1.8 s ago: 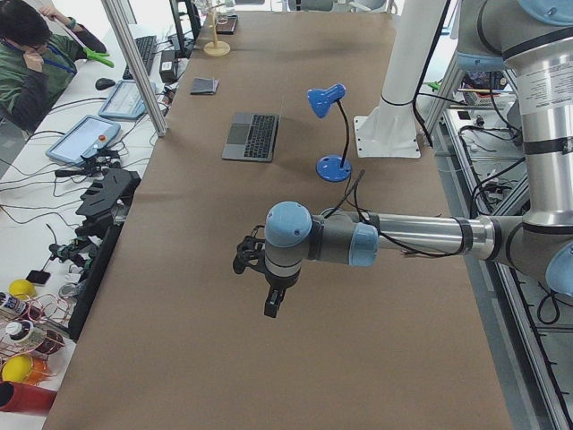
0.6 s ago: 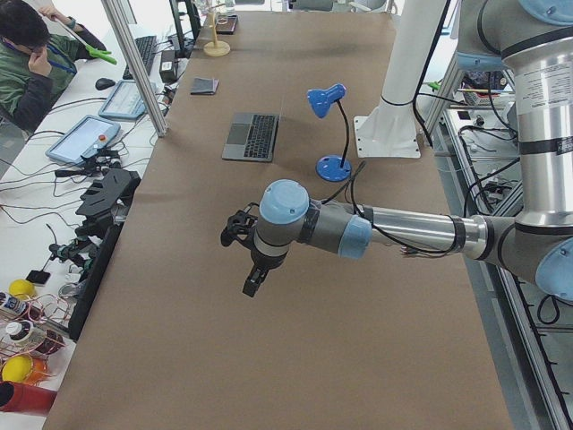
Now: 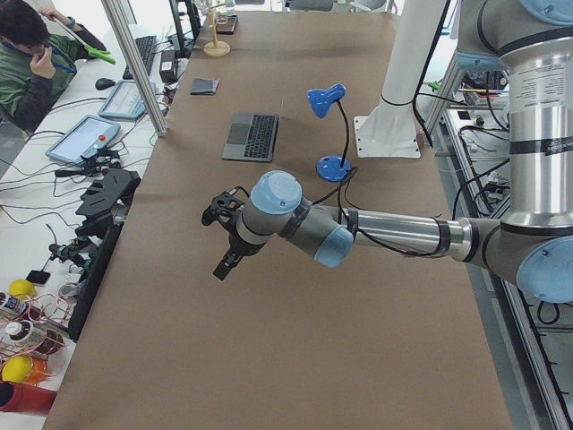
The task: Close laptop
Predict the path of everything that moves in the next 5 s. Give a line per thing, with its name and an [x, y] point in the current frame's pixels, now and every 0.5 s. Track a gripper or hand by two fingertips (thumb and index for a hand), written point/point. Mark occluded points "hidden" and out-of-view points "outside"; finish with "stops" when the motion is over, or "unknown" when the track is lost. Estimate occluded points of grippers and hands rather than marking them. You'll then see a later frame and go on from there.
left gripper: [218, 278]/[221, 274] [221, 259]/[224, 256] [231, 228]/[234, 225] [246, 189]/[249, 187] [260, 153]/[263, 150] [271, 139]/[274, 136] [282, 125]/[285, 122] [283, 120]/[286, 117] [282, 119]/[285, 116] [279, 118]/[282, 116] [277, 118]/[279, 115]
right gripper: outside [286, 15]/[288, 14] [290, 23]/[292, 22] [296, 35]/[298, 34] [301, 47]/[304, 46] [305, 60]/[308, 58] [309, 73]/[312, 71] [307, 78]/[310, 76] [301, 80]/[304, 78] [298, 81]/[301, 79] [295, 82]/[298, 81]
hand on the left: [38, 56]/[49, 47] [55, 72]/[67, 78] [60, 78]/[72, 88] [57, 78]/[67, 84] [55, 79]/[64, 81] [60, 81]/[68, 84] [65, 82]/[73, 87] [63, 81]/[74, 87] [62, 81]/[76, 88] [65, 82]/[76, 88] [67, 82]/[77, 89]
hand on the right: [47, 16]/[39, 11] [47, 14]/[40, 9] [46, 15]/[40, 10] [45, 18]/[38, 13] [43, 21]/[35, 16] [40, 24]/[32, 20] [37, 27]/[29, 24] stops

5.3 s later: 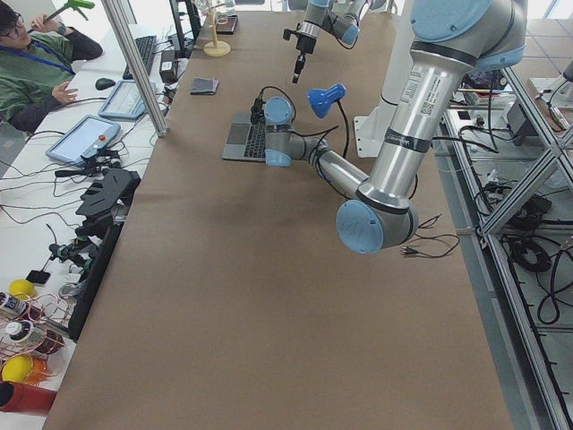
left gripper: [275, 117]/[278, 115] [268, 116]/[271, 113] [262, 114]/[265, 111] [256, 114]/[259, 111] [251, 116]/[253, 113] [245, 118]/[248, 115] [244, 125]/[246, 123] [243, 135]/[246, 133] [237, 133]/[240, 131] [230, 132]/[233, 129] [220, 168]/[224, 167]
right gripper: [294, 83]/[296, 82] [284, 84]/[287, 83] [274, 85]/[277, 84] [266, 88]/[269, 86] [259, 92]/[262, 90] [253, 96]/[255, 94] [250, 101]/[252, 99] [248, 105]/[251, 103] [249, 91]/[252, 89] [250, 77]/[253, 75] [258, 53]/[260, 51]
hand on the right: [40, 29]/[31, 23] [39, 24]/[31, 17] [38, 20]/[31, 10] [39, 16]/[32, 6] [40, 13]/[34, 4] stops

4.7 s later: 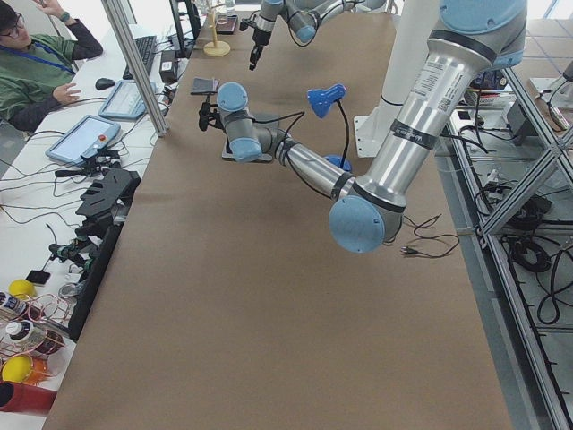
left gripper: [227, 131]/[230, 128] [213, 201]/[218, 201] [221, 261]/[229, 260] [232, 319]/[242, 317] [240, 340]/[250, 338] [245, 341]/[254, 339] [245, 342]/[253, 339] [245, 343]/[253, 340] [247, 344]/[255, 341] stops
right gripper: [251, 70]/[253, 68] [264, 38]/[266, 36] [279, 25]/[281, 24] [293, 14]/[296, 14] [299, 11]/[302, 11] stops
hand on the left: [74, 84]/[80, 90] [74, 84]/[80, 90] [69, 76]/[76, 82] [64, 68]/[71, 73] stops
hand on the right: [42, 10]/[34, 2] [41, 11]/[32, 2] [44, 16]/[36, 9] [48, 22]/[41, 16] [51, 35]/[45, 36] [53, 52]/[50, 62] [51, 43]/[48, 52] [50, 38]/[46, 47] [51, 43]/[48, 53] [52, 47]/[50, 59] [51, 44]/[48, 54]

